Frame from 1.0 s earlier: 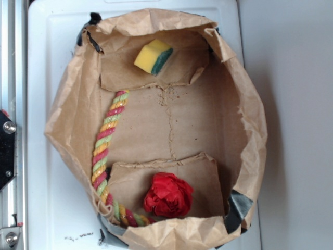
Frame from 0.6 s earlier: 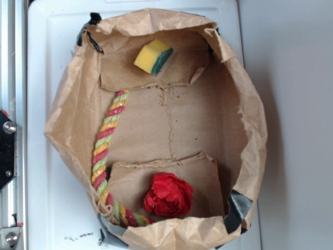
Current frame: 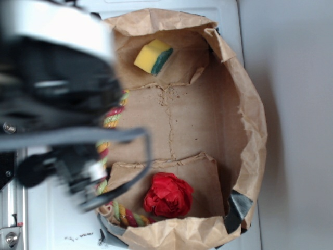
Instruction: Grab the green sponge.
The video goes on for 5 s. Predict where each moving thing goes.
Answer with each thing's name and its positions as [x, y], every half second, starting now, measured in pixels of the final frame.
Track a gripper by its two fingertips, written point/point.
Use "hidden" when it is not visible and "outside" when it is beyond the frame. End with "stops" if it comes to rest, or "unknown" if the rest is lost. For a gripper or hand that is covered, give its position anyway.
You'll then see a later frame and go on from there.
yellow and green sponge: [153, 57] hidden hidden hidden hidden [154, 57] [155, 57] [156, 57] [153, 56] [145, 54] [146, 81]
black robot gripper: [18, 128]/[48, 157] [117, 99]/[147, 129] [151, 86]/[180, 115] [147, 71]/[175, 100] [134, 66]/[160, 93] [130, 54]/[156, 85] [135, 55]/[158, 83] [142, 53]/[161, 74] [140, 52]/[156, 69] [133, 51]/[148, 67] [136, 74]/[145, 95]

